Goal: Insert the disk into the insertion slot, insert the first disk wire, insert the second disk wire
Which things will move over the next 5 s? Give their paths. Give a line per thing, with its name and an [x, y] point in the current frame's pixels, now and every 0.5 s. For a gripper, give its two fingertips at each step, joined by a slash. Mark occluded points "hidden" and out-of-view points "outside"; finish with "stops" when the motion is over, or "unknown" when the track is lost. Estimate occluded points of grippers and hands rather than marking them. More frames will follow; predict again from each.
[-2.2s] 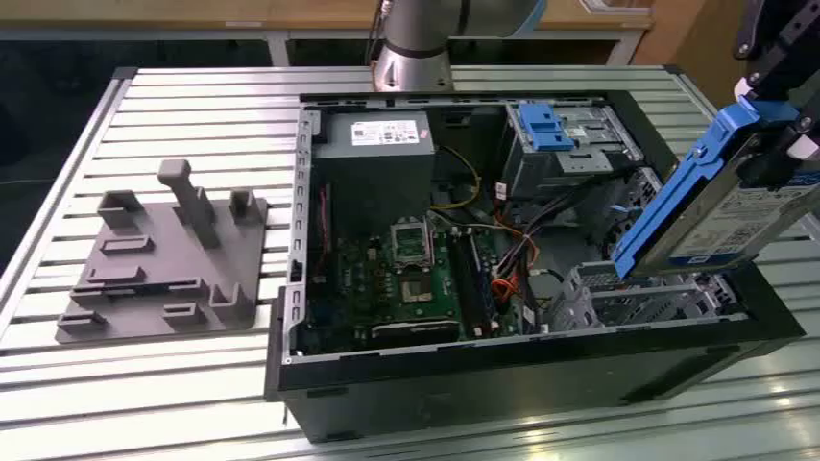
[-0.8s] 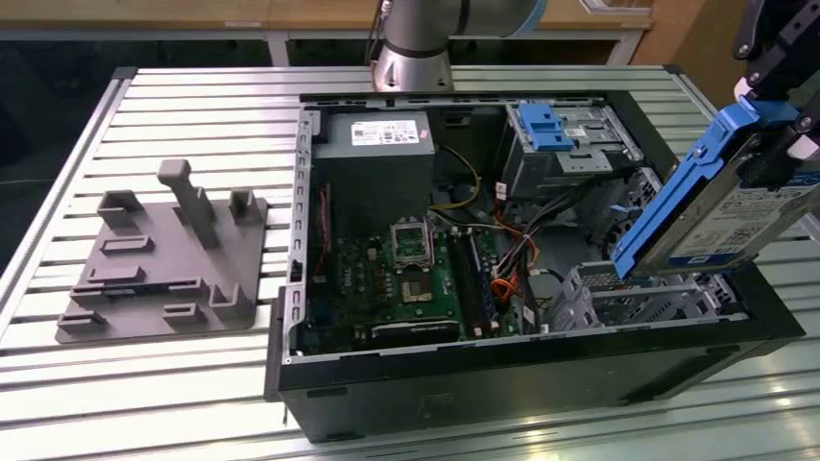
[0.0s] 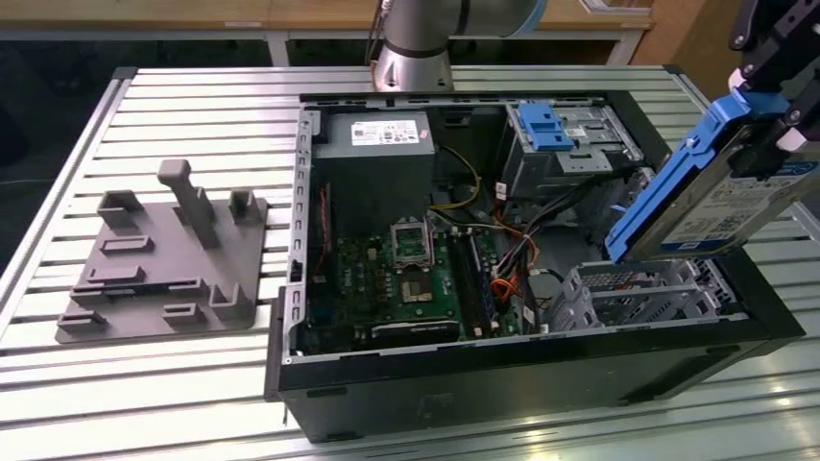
hard disk in blue caddy: [723, 179] [724, 179] [726, 179] [720, 179] [714, 178] [707, 177] [702, 179] [700, 183] [698, 188] [696, 191] [695, 194]
gripper: [721, 134]/[745, 164] [720, 133]/[744, 163] [725, 134]/[749, 163] [718, 130]/[741, 159] [709, 127]/[731, 155] [705, 132]/[726, 160] [702, 136]/[723, 164] [698, 141]/[719, 169] [695, 145]/[715, 173] [693, 149]/[713, 176] [691, 152]/[711, 180]

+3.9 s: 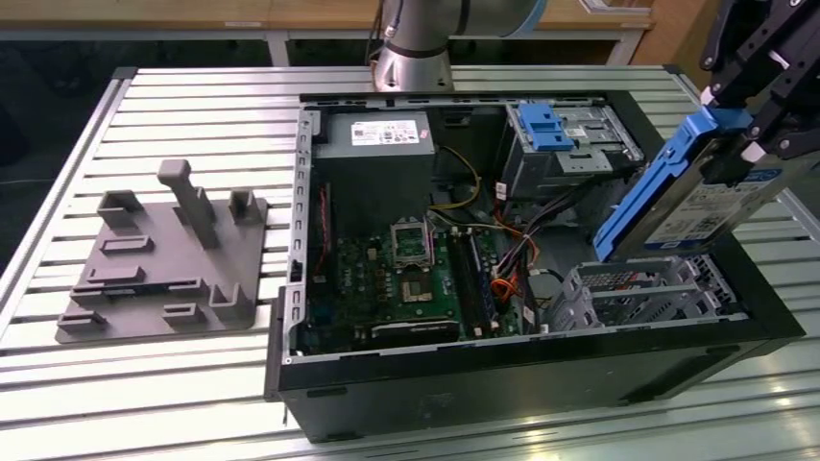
hard disk in blue caddy: [698, 187] [697, 190] [695, 193] [693, 196] [691, 199] [689, 204] [687, 208] [685, 212] [682, 217] [679, 220] [678, 222]
gripper: [695, 145]/[716, 173] [693, 148]/[714, 176] [691, 151]/[711, 179] [690, 156]/[710, 183] [688, 158]/[708, 186] [685, 162]/[705, 190] [683, 167]/[703, 195] [680, 172]/[700, 200] [677, 177]/[696, 204] [674, 181]/[693, 209] [671, 185]/[690, 212]

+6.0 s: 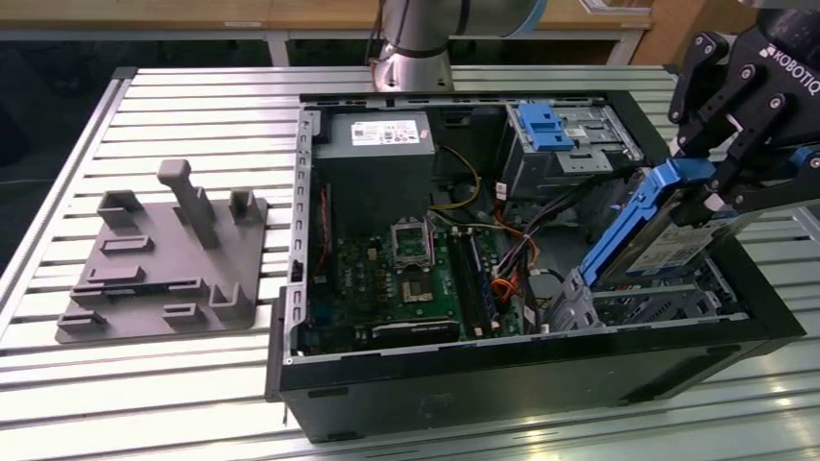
hard disk in blue caddy: [674, 227] [674, 227] [674, 227] [670, 235] [666, 242] [661, 250] [649, 263] [636, 279] [623, 294] [615, 303] [615, 303]
gripper: [668, 189]/[686, 217] [668, 186]/[686, 214] [667, 187]/[684, 215] [664, 194]/[680, 222] [658, 202]/[673, 229] [652, 209]/[667, 237] [647, 216]/[662, 243] [644, 210]/[666, 250] stops

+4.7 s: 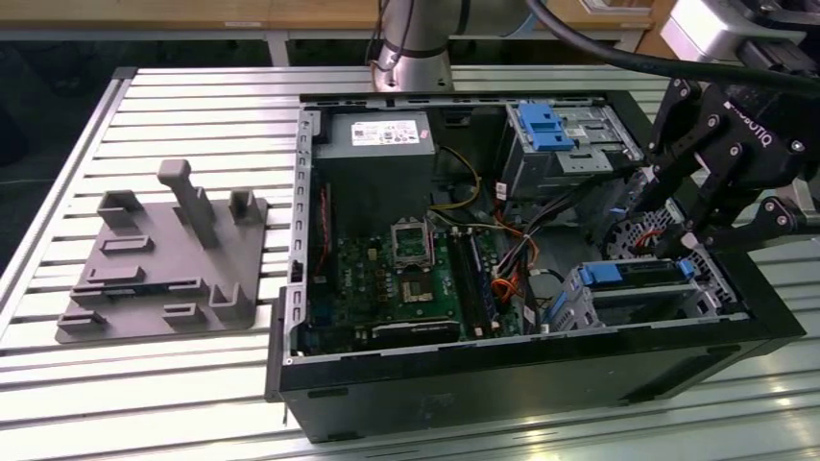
gripper: [644, 210]/[666, 250] [644, 210]/[666, 250] [654, 208]/[676, 249] [652, 208]/[673, 248] [652, 209]/[673, 249] [652, 209]/[673, 249] [657, 212]/[679, 250] [667, 211]/[691, 249] [685, 210]/[710, 248] [698, 211]/[724, 247] [696, 213]/[720, 250]

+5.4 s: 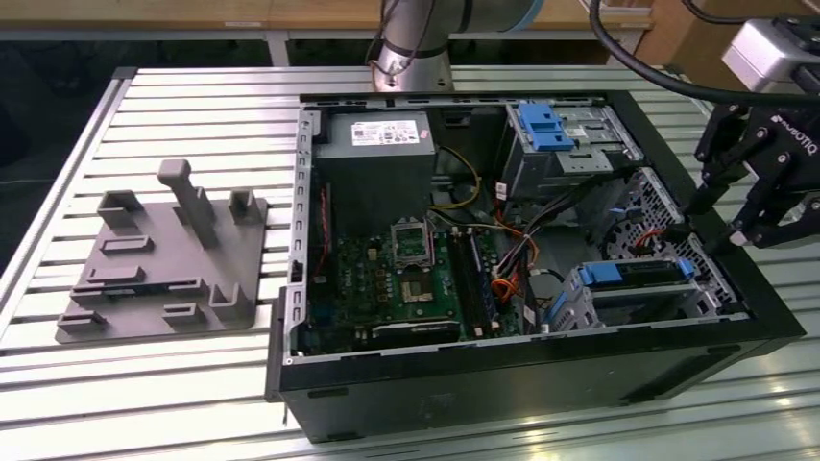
gripper: [690, 213]/[711, 249] [676, 202]/[696, 235] [670, 196]/[690, 228] [679, 206]/[693, 226] [683, 213]/[694, 228] [681, 219]/[692, 233] [674, 222]/[684, 236] [670, 223]/[681, 237] stops

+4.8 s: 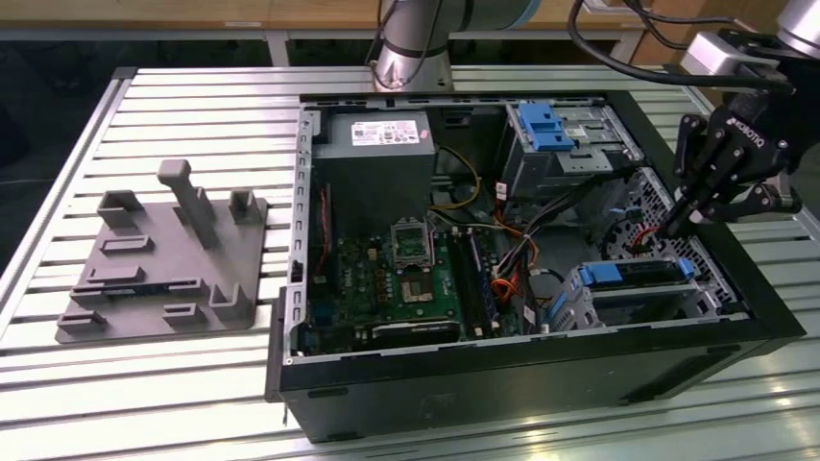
gripper: [671, 225]/[679, 236] [673, 228]/[676, 233] [666, 228]/[669, 233] [663, 229]/[666, 233] [664, 226]/[667, 230] [663, 225]/[666, 230] [663, 226]/[666, 231] [662, 227]/[665, 232] [662, 234]/[666, 239] stops

